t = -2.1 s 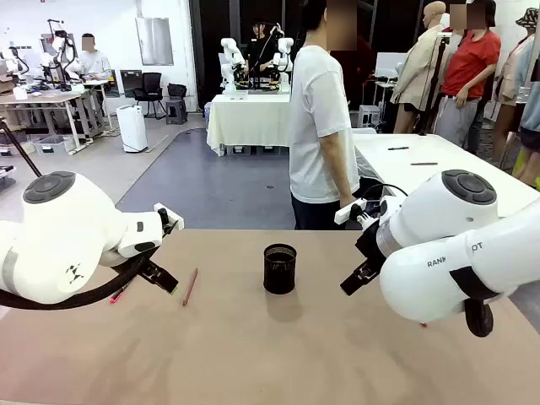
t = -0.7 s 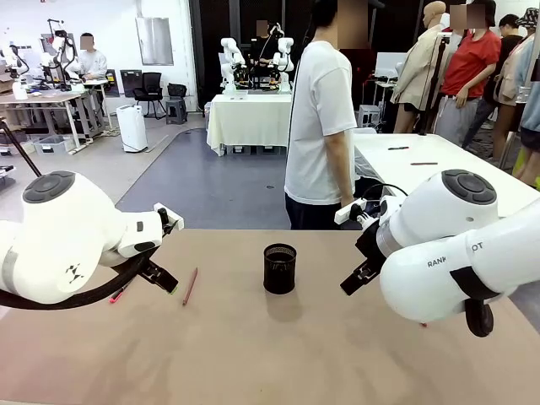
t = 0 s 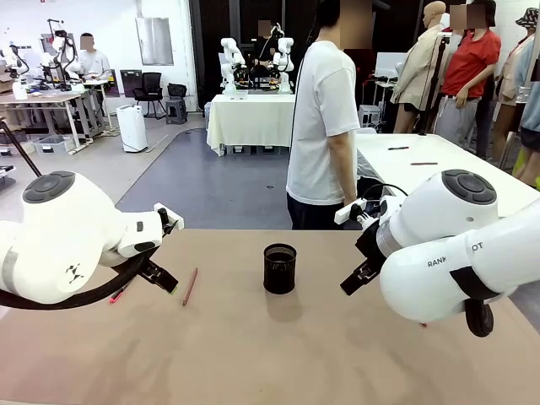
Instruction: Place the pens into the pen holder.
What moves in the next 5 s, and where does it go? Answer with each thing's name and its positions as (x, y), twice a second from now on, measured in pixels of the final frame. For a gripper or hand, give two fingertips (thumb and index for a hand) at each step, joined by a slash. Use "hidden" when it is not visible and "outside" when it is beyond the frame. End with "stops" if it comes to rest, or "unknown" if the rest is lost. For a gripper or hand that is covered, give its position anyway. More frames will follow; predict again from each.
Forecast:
hand on the left: (359, 210)/(354, 215) (357, 210)/(352, 215) (354, 210)/(348, 216) (355, 211)/(350, 216) (359, 211)/(353, 216) (359, 211)/(354, 216) (359, 212)/(354, 217) (358, 212)/(353, 217) (356, 213)/(351, 218) (354, 215)/(348, 219) (343, 217)/(338, 222)
hand on the right: outside outside outside outside outside outside outside outside outside (380, 139)/(387, 138) (392, 144)/(402, 146)
robot's left gripper: (172, 291)/(145, 273) (176, 296)/(150, 277) (188, 274)/(169, 255) (156, 229)/(142, 209) (154, 216)/(138, 197) (154, 218)/(139, 199) (135, 188)/(124, 176) (134, 172)/(123, 160) (130, 177)/(120, 165) (131, 177)/(121, 164) (139, 195)/(123, 183)
robot's right gripper: (372, 269)/(345, 288) (361, 277)/(333, 295) (345, 252)/(318, 265) (364, 202)/(344, 211) (379, 183)/(361, 193) (376, 184)/(358, 195) (396, 155)/(386, 161) (409, 159)/(403, 166) stops

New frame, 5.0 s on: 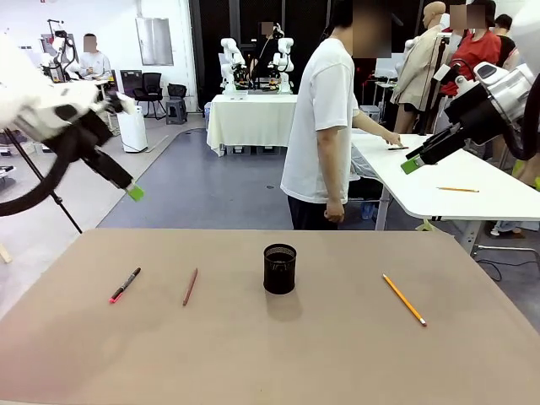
reddish-brown pencil: (191, 287) (191, 287) (191, 287) (191, 287) (191, 287) (191, 287) (191, 287) (191, 287) (191, 287) (193, 285) (202, 273)
reddish-brown pencil: (424, 164) (424, 164) (424, 164) (424, 164) (424, 164) (424, 164) (409, 157) (383, 146) (377, 143) hidden hidden
black pen with red cap: (398, 149) (407, 124) (386, 123) (381, 113) (387, 124) (388, 137) (385, 145) (381, 143) (378, 140) hidden (364, 135)
yellow pencil: (458, 190) (458, 190) (458, 190) (458, 190) (458, 190) (458, 190) (458, 190) (458, 190) (458, 190) (452, 186) (422, 169)
hand on the left: (343, 217)/(338, 222) (358, 205)/(353, 210) (389, 127)/(390, 131) (387, 114)/(392, 120) (393, 122)/(399, 131) (394, 135)/(400, 143) (392, 144)/(391, 150) (390, 142)/(390, 149) (404, 151)/(407, 154) (436, 173)/(441, 168) (417, 163)/(421, 163)
hand on the right: (392, 144)/(402, 146) (399, 127)/(406, 125) (385, 123)/(391, 124) (377, 109)/(383, 106) (381, 113)/(390, 120) (400, 138)/(413, 144) (395, 151)/(402, 154) (373, 145)/(375, 151) (375, 149)/(371, 156) outside (366, 132)/(370, 135)
robot's left gripper: (139, 195)/(123, 183) (174, 240)/(147, 230) (183, 244)/(156, 234) (191, 254)/(161, 248) (207, 273)/(177, 267) (208, 272)/(177, 267) (208, 274)/(178, 268) (209, 280)/(179, 275) (206, 283)/(184, 280) (197, 282)/(191, 281) (208, 274)/(205, 274)

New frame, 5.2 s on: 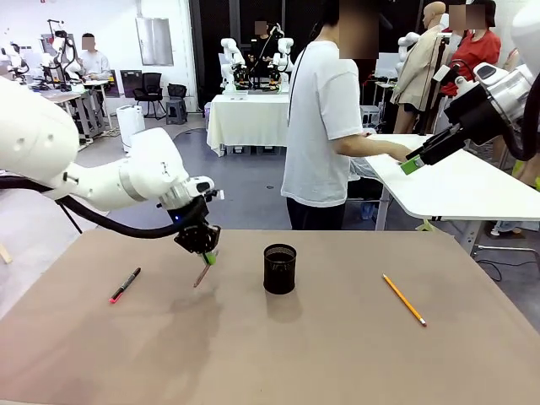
reddish-brown pencil: (206, 268) (220, 217) (218, 206) (231, 206) (245, 206) (253, 205) (258, 207) (262, 210) (231, 195) (204, 183) (193, 180)
reddish-brown pencil: hidden (366, 129) (362, 132) (360, 137) (357, 141) (348, 148) (319, 156) (289, 164) (272, 185) (270, 232) (275, 261)
black pen with red cap: (364, 135) (366, 129) (362, 131) (360, 137) (358, 142) (354, 150) (346, 162) (337, 175) (348, 179) (350, 183) (342, 185)
yellow pencil: (410, 162) (364, 135) (358, 135) (356, 139) (355, 143) (351, 150) (344, 165) (337, 180) (350, 183) (353, 188) (345, 190)
hand on the left: (409, 159)/(413, 160) (367, 138)/(365, 146) (357, 160)/(355, 173) (358, 159)/(355, 170) (358, 157)/(355, 166) (353, 155)/(349, 163) (320, 157)/(317, 164) (288, 159)/(285, 165) (265, 171)/(265, 177) (264, 215)/(264, 223) (280, 231)/(279, 239)
hand on the right: (366, 132)/(370, 135) (366, 128)/(370, 132) (363, 131)/(361, 138) (361, 135)/(361, 142) (359, 140)/(361, 146) (354, 146)/(357, 152) (345, 160)/(344, 167) (336, 175)/(331, 181) (347, 177)/(343, 185) (350, 182)/(345, 189) (341, 184)/(337, 191)
robot's left gripper: (214, 261)/(211, 261) (225, 210)/(224, 211) (222, 198)/(221, 198) (223, 198)/(223, 197) (251, 197)/(250, 195) (253, 193)/(253, 192) (254, 194)/(253, 192) (265, 203)/(265, 201) (233, 183)/(232, 182) (205, 175)/(205, 174) (195, 174)/(195, 173)

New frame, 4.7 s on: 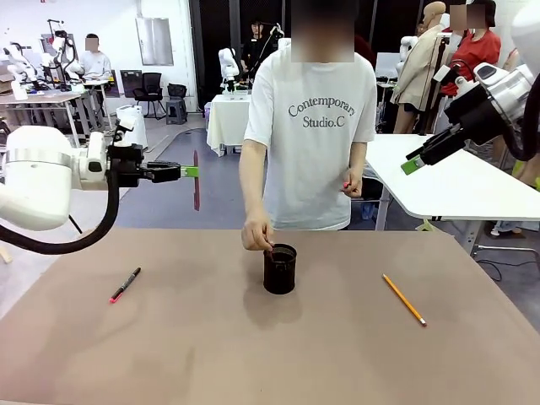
reddish-brown pencil: (197, 181) (190, 180) (184, 180) stops
black pen with red cap: (348, 185) (336, 184) (321, 182) (297, 195) (286, 228) (275, 262) stops
yellow pencil: (350, 190) (340, 189) (327, 186) (348, 199) (344, 195) (340, 192) (310, 187) (269, 210) (270, 253) stops
hand on the left: (271, 241)/(271, 250) (288, 218)/(287, 225) (307, 185)/(306, 192) (293, 177)/(291, 184) (298, 181)/(293, 190) (303, 185)/(294, 197) (308, 179)/(305, 186) (260, 190)/(257, 198) (262, 234)/(260, 240) (259, 226)/(255, 231) (248, 217)/(245, 222)
hand on the right: (348, 184)/(343, 191) (335, 183)/(332, 191) (321, 182)/(320, 189) (339, 190)/(336, 199) (337, 188)/(333, 196) (336, 186)/(331, 194) (325, 188)/(322, 195) (347, 204)/(350, 214) (346, 225)/(351, 229) (345, 226)/(347, 231) (342, 226)/(343, 231)
robot's left gripper: (198, 172)/(198, 171) (192, 173)/(192, 172) (184, 171)/(184, 170) stops

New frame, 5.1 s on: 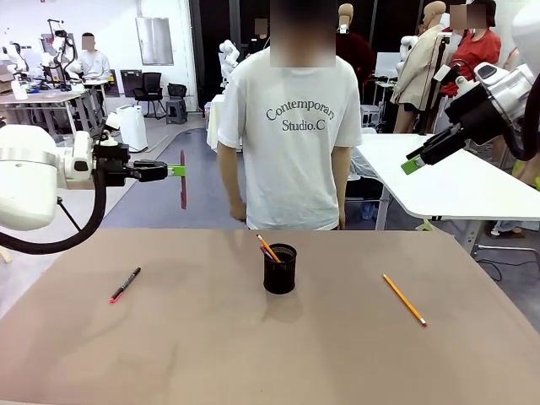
reddish-brown pencil: (183, 180) (187, 174) (211, 165) (253, 172) (279, 189) (277, 187) (277, 186) (277, 186) (277, 186) (284, 190) (306, 208)
hand on the left: (246, 215)/(242, 220) outside outside outside outside outside outside outside (238, 226)/(234, 230) outside outside
robot's left gripper: (185, 172)/(184, 171) (185, 171)/(185, 170) (215, 149)/(215, 148) (264, 167)/(264, 165) (281, 183)/(281, 181) (280, 180)/(280, 177) (280, 180)/(280, 177) (280, 180)/(280, 177) (280, 180)/(280, 177) (284, 182)/(284, 180) (313, 202)/(313, 199)

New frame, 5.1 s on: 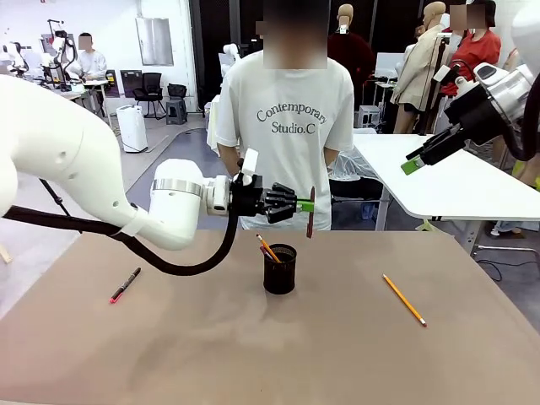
reddish-brown pencil: (311, 212) (302, 227) (293, 242) (283, 257) (283, 271) stops
robot's left gripper: (314, 207)/(314, 204) (301, 218)/(301, 216) (288, 221)/(288, 218) (288, 225)/(288, 218) (283, 225)/(283, 208) (279, 223)/(280, 202) (279, 223)/(280, 203) (262, 217)/(268, 198) (212, 211)/(219, 198) (177, 217)/(181, 210) (144, 237)/(141, 229)

